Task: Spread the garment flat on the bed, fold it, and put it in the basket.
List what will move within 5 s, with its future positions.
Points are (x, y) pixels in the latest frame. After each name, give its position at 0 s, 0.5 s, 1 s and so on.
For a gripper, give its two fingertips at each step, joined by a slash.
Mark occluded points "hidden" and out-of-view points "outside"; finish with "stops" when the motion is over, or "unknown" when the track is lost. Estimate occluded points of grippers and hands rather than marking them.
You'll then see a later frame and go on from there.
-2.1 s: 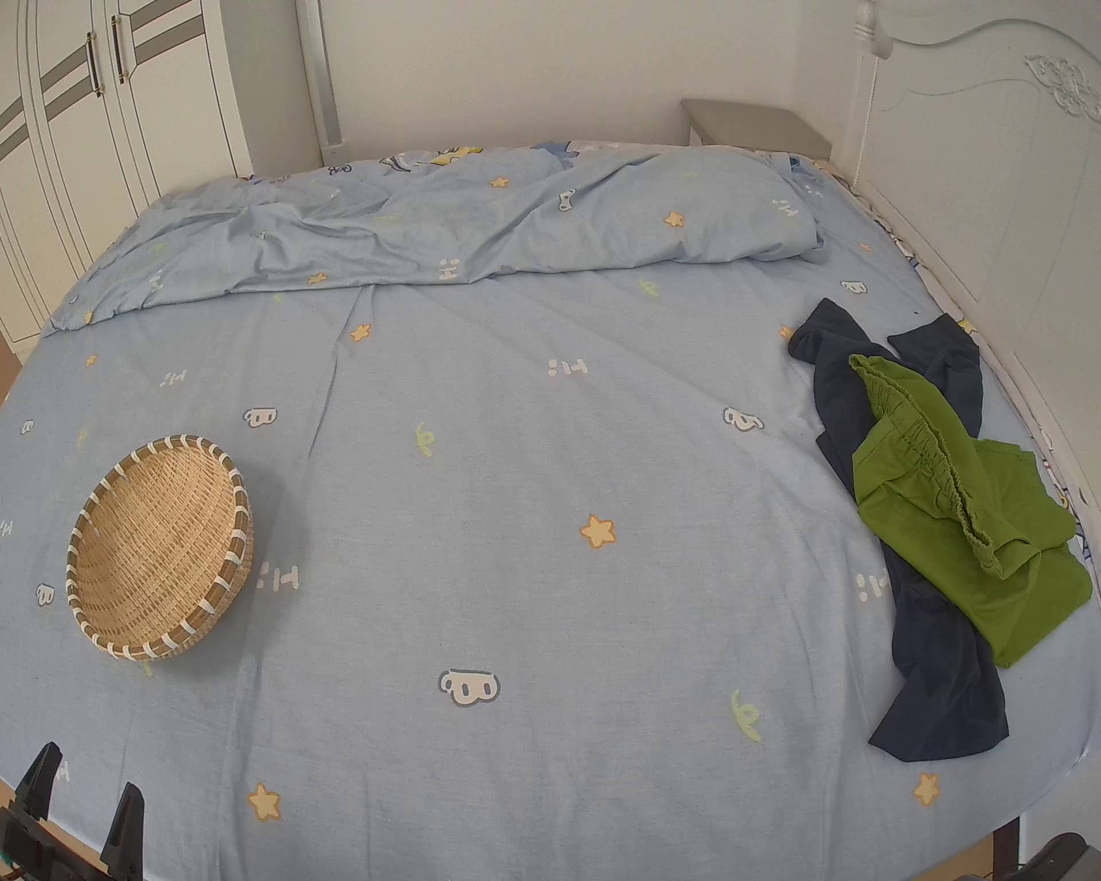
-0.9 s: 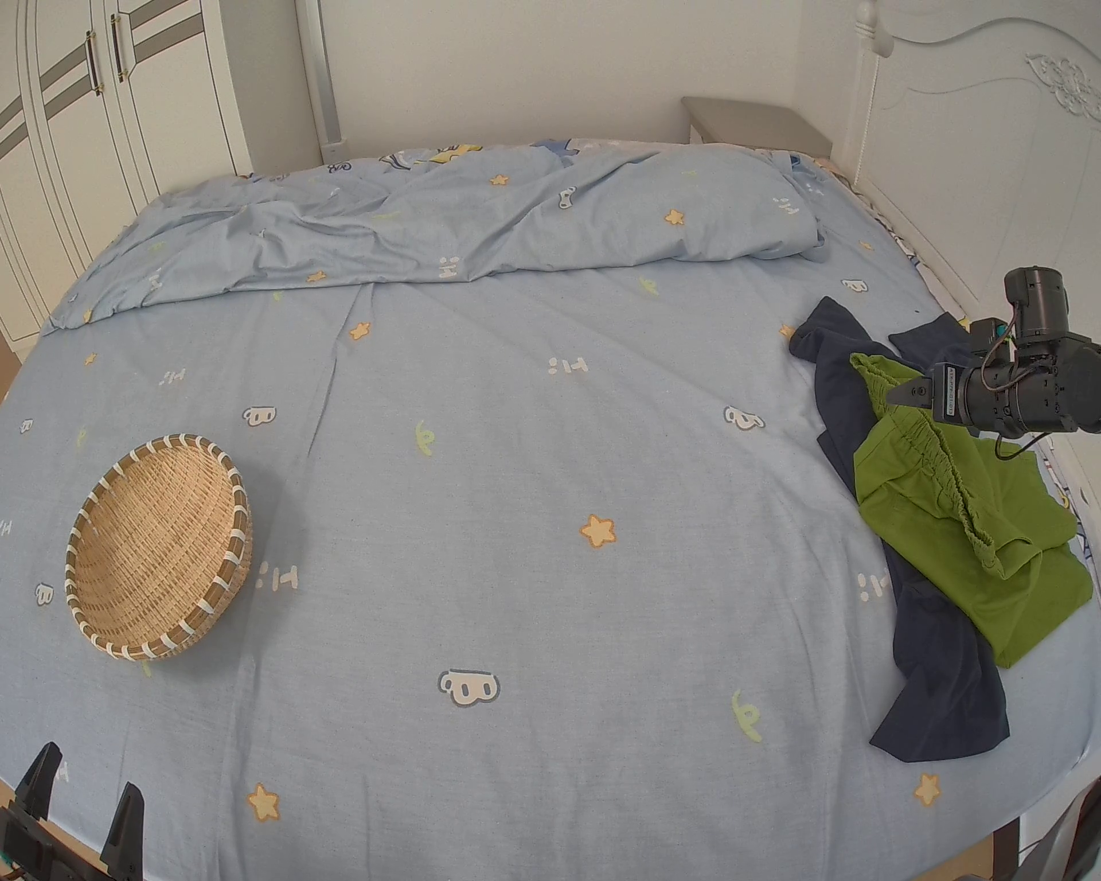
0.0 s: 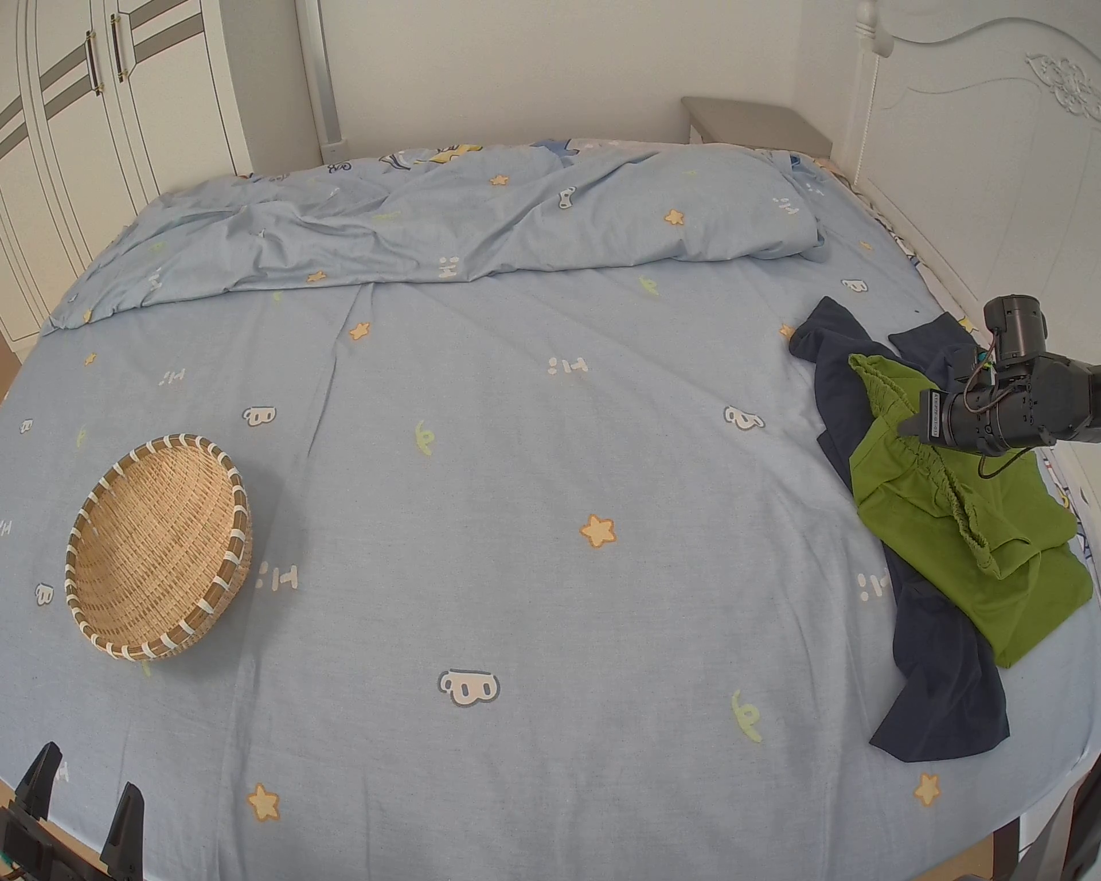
green shorts: (960, 511) (956, 506) (942, 498) (807, 535) (647, 591) (600, 628) stops
robot's left gripper: (52, 739)/(127, 782) (52, 739)/(127, 782) (52, 739)/(127, 782) (52, 739)/(127, 782) (52, 739)/(127, 782) (52, 739)/(127, 782) (52, 739)/(128, 782) (52, 739)/(129, 783) (22, 671)/(66, 731) (224, 650)/(267, 667) (369, 755)/(397, 759)
robot's right gripper: (896, 432)/(909, 434) (897, 412)/(903, 414) (857, 369)/(864, 372) (703, 345)/(714, 349) (459, 439)/(474, 441) (352, 525)/(487, 524) (489, 513)/(611, 523) (717, 572)/(785, 591) (778, 603)/(831, 620) (795, 592)/(843, 610) (812, 579)/(855, 597)

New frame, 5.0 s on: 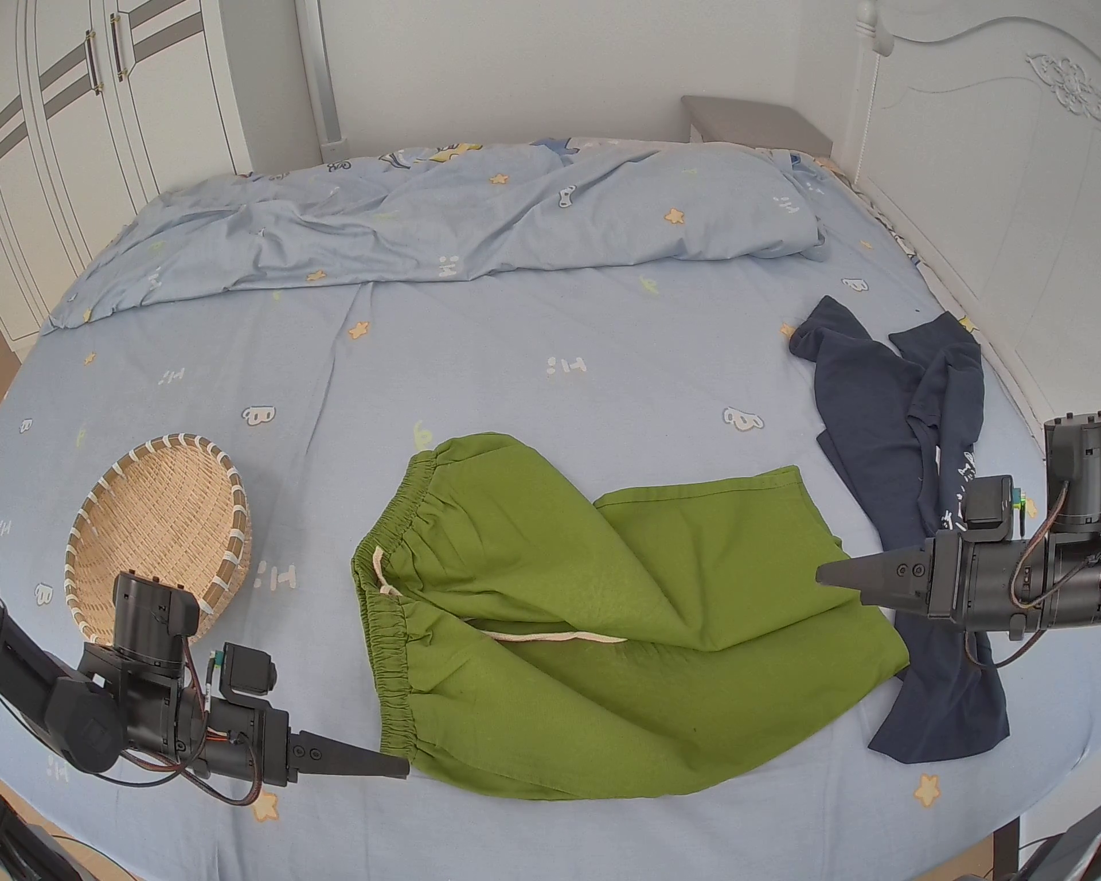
green shorts: (600, 628) (600, 628) (600, 628) (600, 628) (589, 627) (575, 626) (552, 633) (540, 638) stops
robot's left gripper: (370, 757)/(398, 760) (377, 760)/(407, 747) (387, 751)/(419, 736) (396, 740)/(430, 724) (388, 727)/(391, 724) (312, 728)/(314, 724) (266, 729)/(268, 726) (263, 727)/(265, 723) stops
robot's right gripper: (813, 578)/(856, 596) (821, 572)/(862, 590) (820, 573)/(861, 591) (818, 576)/(859, 593) (817, 581)/(859, 598) (792, 639)/(839, 650) (804, 702)/(852, 710) (808, 752)/(853, 752) (798, 744)/(832, 744) (784, 746)/(814, 749) (798, 751)/(804, 752)

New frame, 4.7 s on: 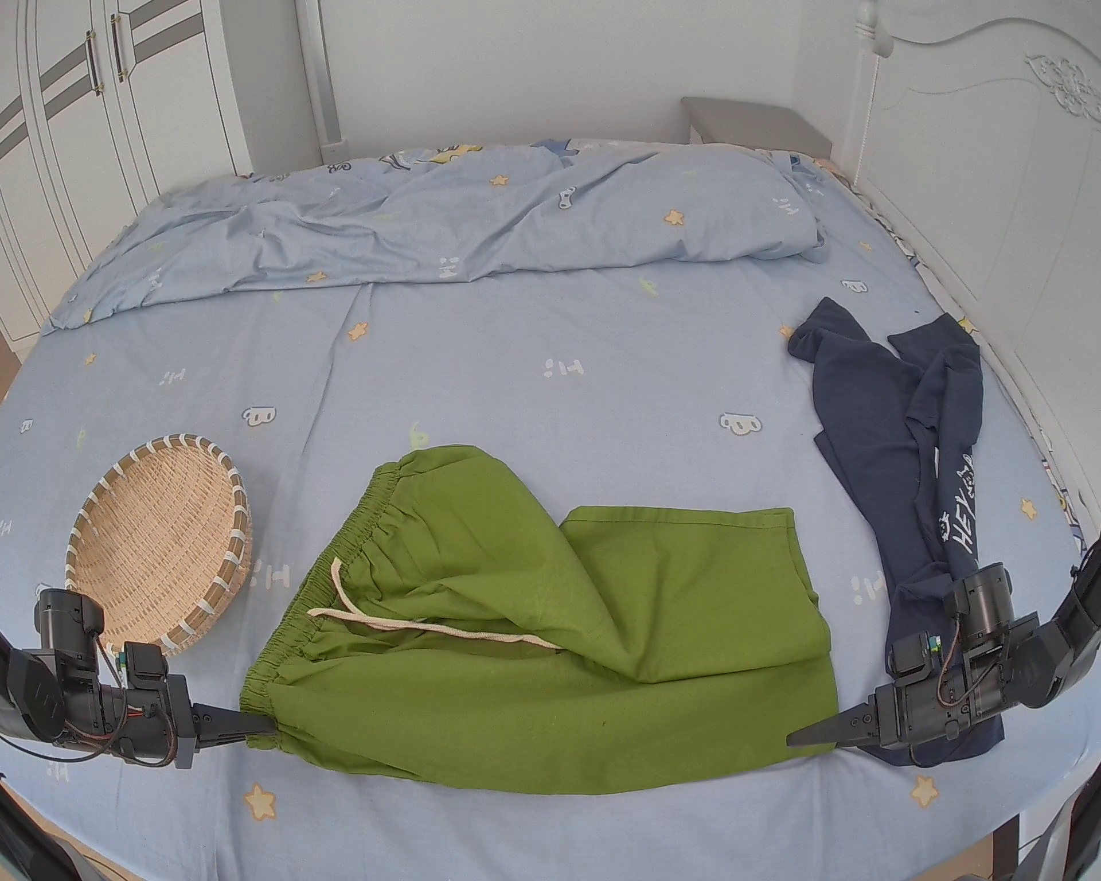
green shorts: (540, 638) (541, 641) (542, 663) (543, 701) stops
robot's left gripper: (264, 721)/(266, 718) (263, 720)/(264, 717) (270, 763)/(272, 759) (255, 805)/(260, 804) (258, 820)/(269, 818) (225, 833)/(270, 818) (188, 656)/(233, 632) (285, 497)/(336, 446) (322, 511)/(375, 468) (329, 533)/(380, 492) (356, 530)/(361, 526)
robot's right gripper: (783, 746)/(813, 750) (803, 753)/(806, 754) (819, 778)/(822, 778) (827, 820)/(831, 820) (822, 825)/(830, 823) (814, 804)/(851, 792) (846, 646)/(882, 632) (847, 510)/(882, 505) (841, 517)/(876, 509) stops

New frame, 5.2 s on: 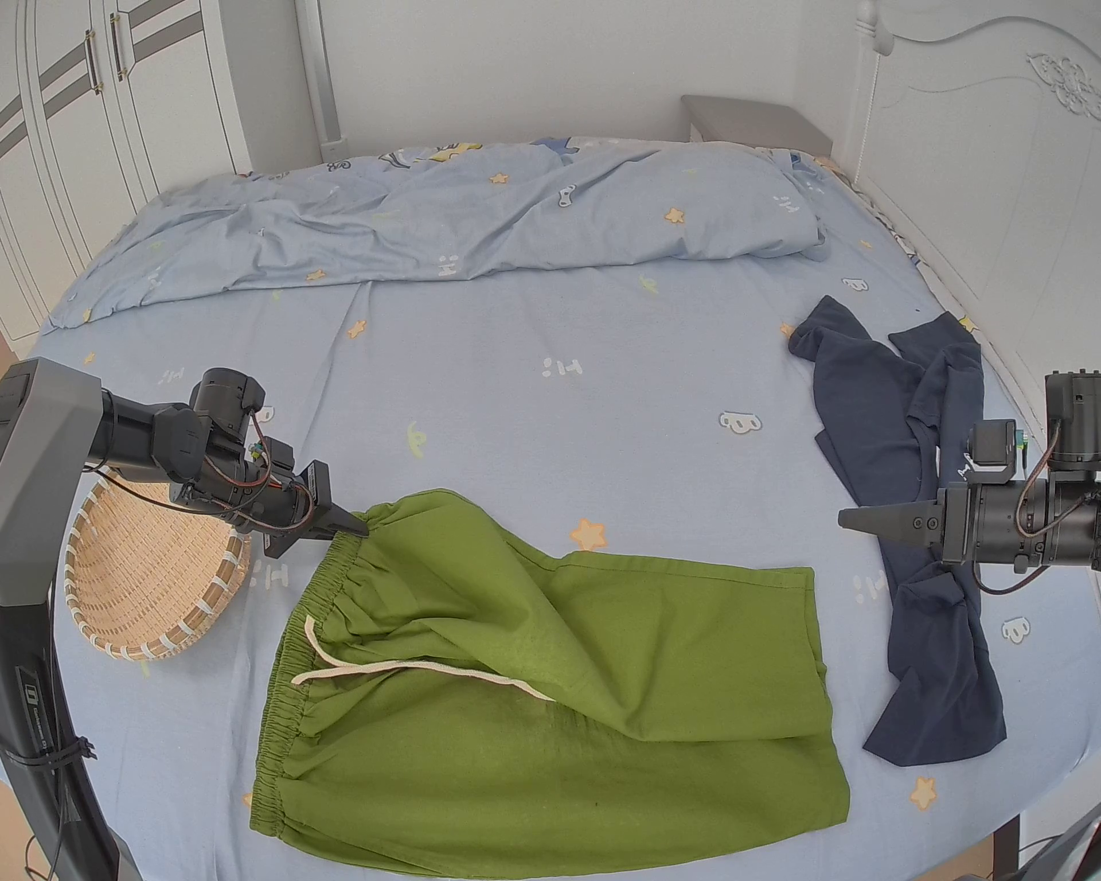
green shorts: (545, 709) (538, 702) (535, 700) (533, 699) (533, 699) (533, 699) (533, 699) (533, 699) (533, 699) (541, 676) (551, 648)
robot's left gripper: (353, 530)/(358, 526) (328, 513)/(333, 509) (319, 508)/(324, 503) (315, 508)/(320, 503) (316, 507)/(321, 502) (317, 507)/(321, 503) (316, 506)/(321, 502) (316, 506)/(321, 502) (315, 506)/(320, 502) (314, 504)/(319, 499) (309, 484)/(314, 479)
robot's right gripper: (836, 522)/(872, 516) (801, 525)/(842, 524) (771, 555)/(812, 553) (752, 577)/(794, 573) (743, 584)/(786, 577) (749, 587)/(792, 579) (748, 589)/(790, 580) (745, 596)/(787, 586) (767, 593)/(769, 593) (772, 572)/(774, 572) (785, 459)/(787, 459)

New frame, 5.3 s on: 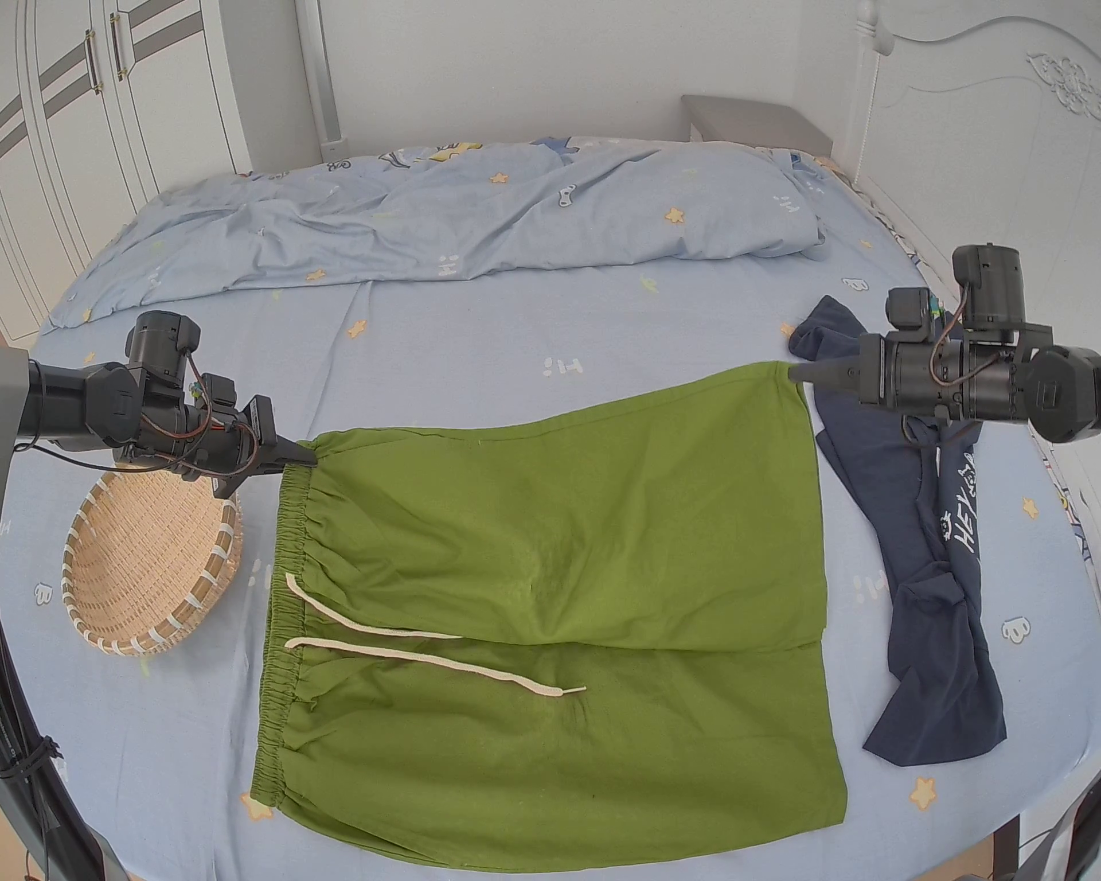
green shorts: (557, 632) (553, 610) (549, 595) (549, 610) (549, 625) (549, 625) (549, 625) (549, 625) (549, 625) (549, 626) (544, 633)
robot's left gripper: (302, 458)/(307, 454) (291, 424)/(295, 419) (293, 408)/(298, 404) (293, 421)/(306, 410) (279, 429)/(326, 391) (277, 515)/(325, 463) (273, 717)/(315, 678) (260, 755)/(302, 739) (266, 726)/(305, 704) (283, 730)/(287, 728) (259, 761)/(263, 760)
robot's right gripper: (786, 375)/(788, 376) (760, 322)/(763, 323) (743, 329)/(746, 329) (736, 345)/(747, 348) (732, 344)/(776, 355) (774, 444)/(820, 457) (807, 618)/(850, 616) (812, 647)/(854, 638) (812, 648)/(854, 639) (812, 651)/(854, 642) (810, 754)/(854, 738)

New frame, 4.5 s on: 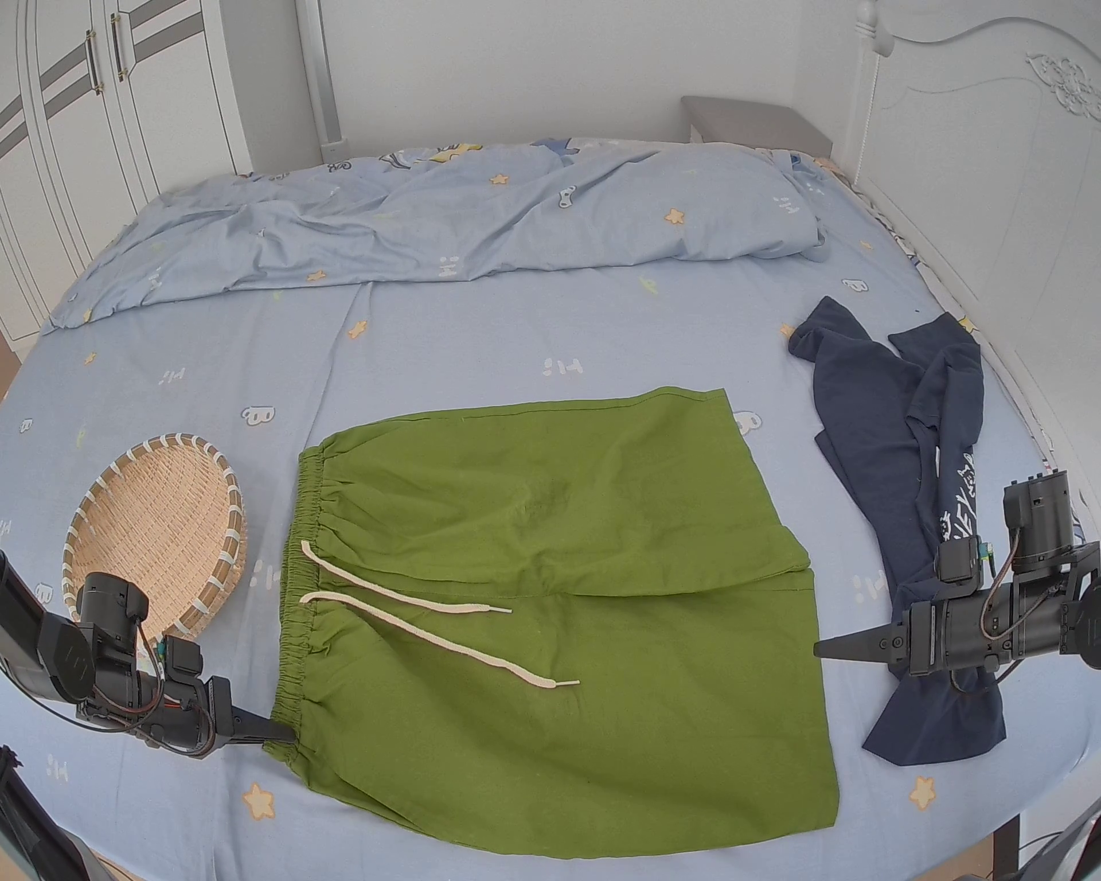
green shorts: (549, 626) (544, 633) (542, 635) (542, 635) (542, 635) (543, 637) (544, 644) (545, 668) (544, 681) (549, 632) (554, 582)
robot's left gripper: (283, 730)/(287, 728) (259, 761)/(263, 760) (256, 762)/(260, 761) (256, 762)/(260, 761) (257, 761)/(260, 760) (257, 763)/(261, 762) (257, 781)/(260, 778) (232, 804)/(235, 800) (234, 836)/(237, 833) (189, 763)/(192, 758) (189, 645)/(193, 638)
robot's right gripper: (812, 651)/(854, 642) (810, 754)/(854, 738) (783, 833)/(823, 809) (775, 845)/(810, 823) (772, 833)/(808, 814) (801, 813)/(803, 812) (811, 823)/(814, 822) (839, 866)/(841, 865) (851, 860)/(854, 858) (880, 739)/(882, 738) (886, 532)/(888, 533)

